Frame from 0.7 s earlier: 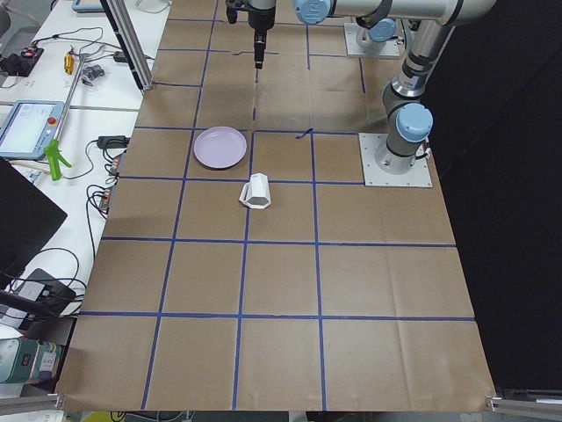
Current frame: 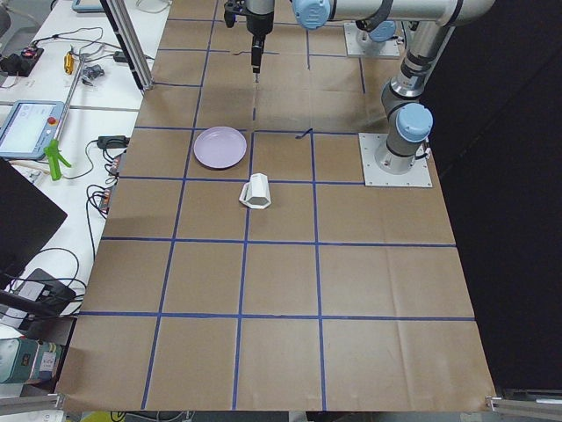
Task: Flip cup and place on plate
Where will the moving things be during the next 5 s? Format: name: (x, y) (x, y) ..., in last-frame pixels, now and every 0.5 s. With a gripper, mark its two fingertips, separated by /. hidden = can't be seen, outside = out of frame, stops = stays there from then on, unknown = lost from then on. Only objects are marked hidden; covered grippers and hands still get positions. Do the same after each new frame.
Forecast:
white faceted cup: (256, 192) (256, 192) (256, 192) hidden hidden hidden (256, 192) (255, 190) (245, 176) (233, 158) (220, 139)
black robot gripper: (256, 73)/(256, 69) (257, 106)/(257, 101) (257, 139)/(258, 133) (257, 161)/(258, 161) (257, 181)/(257, 187) (256, 194)/(256, 205) (256, 191)/(256, 201) (255, 191)/(255, 197) (245, 175)/(246, 177) (233, 153)/(234, 152) (220, 131)/(222, 128)

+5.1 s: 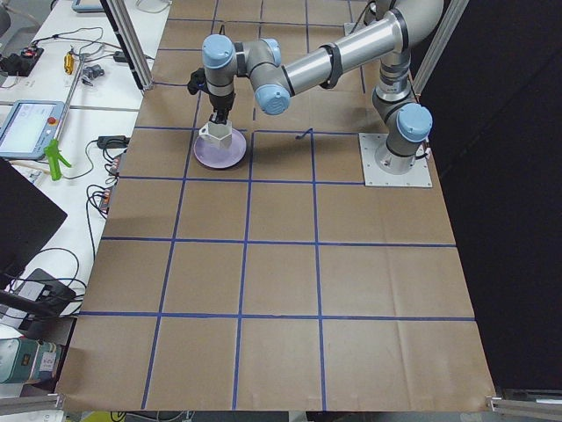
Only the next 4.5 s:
black robot gripper: (218, 127)/(220, 123) (223, 127)/(225, 124) (227, 127)/(230, 125) (227, 129)/(231, 125) (226, 130)/(231, 125) (228, 125)/(234, 119) (241, 104)/(243, 99) (254, 84)/(253, 78) (261, 69)/(259, 64) (258, 67)/(258, 62)

